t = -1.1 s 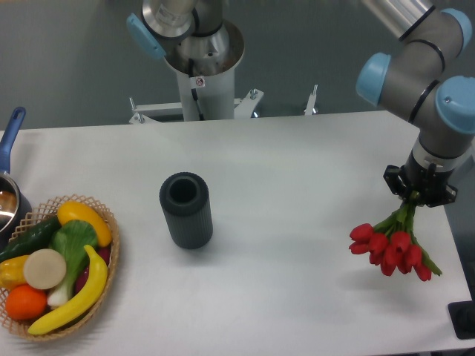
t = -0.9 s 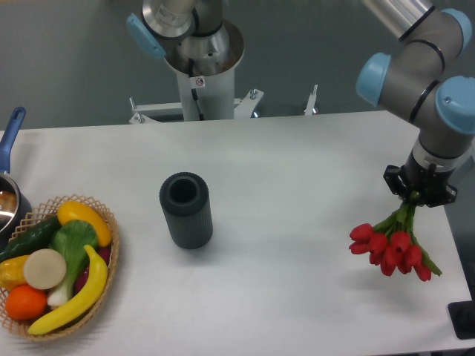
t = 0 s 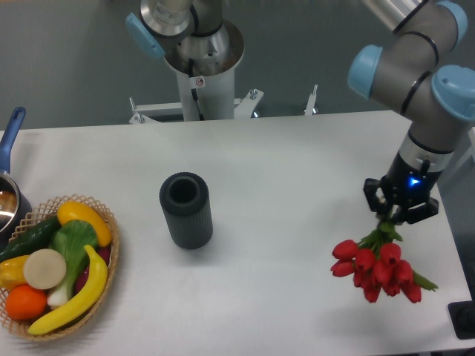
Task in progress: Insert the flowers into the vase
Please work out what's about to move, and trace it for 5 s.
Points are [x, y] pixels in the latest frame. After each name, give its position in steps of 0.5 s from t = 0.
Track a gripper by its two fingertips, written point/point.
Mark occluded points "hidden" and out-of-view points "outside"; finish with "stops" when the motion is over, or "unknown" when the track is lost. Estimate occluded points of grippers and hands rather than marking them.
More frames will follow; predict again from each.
red tulip bouquet: [379, 265] [332, 285] [264, 282] [227, 204] [200, 148] [181, 111] [173, 112] [166, 114] [164, 122] [163, 132] [164, 143]
gripper: [384, 227]/[384, 227] [327, 255]/[326, 254] [253, 263]/[251, 261] [219, 224]/[215, 220] [194, 172]/[190, 166] [180, 153]/[175, 148] [174, 155]/[170, 150] [168, 155]/[164, 150] [169, 163]/[164, 158] [167, 169]/[162, 163] [172, 182]/[166, 175]

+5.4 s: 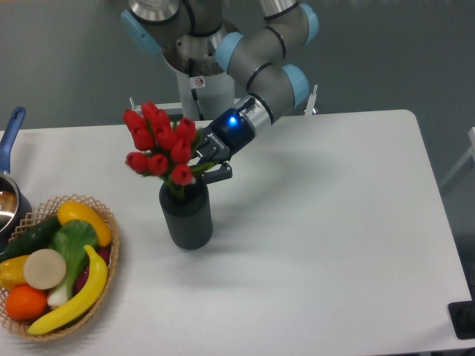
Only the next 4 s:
red tulip bouquet: [165, 152] [178, 145] [188, 148] [191, 158] [193, 163] [194, 161] [194, 161] [193, 159] [169, 145]
dark ribbed cylindrical vase: [186, 211] [189, 208] [189, 207] [189, 207] [189, 207] [189, 207] [189, 206] [187, 202] [166, 188]
gripper: [174, 187]/[164, 176] [198, 194]/[168, 163] [209, 191]/[177, 161] [209, 191]/[178, 161] [217, 189]/[185, 160] [255, 171]/[217, 148] [298, 156]/[258, 142] [353, 149]/[313, 140] [386, 171]/[348, 158]

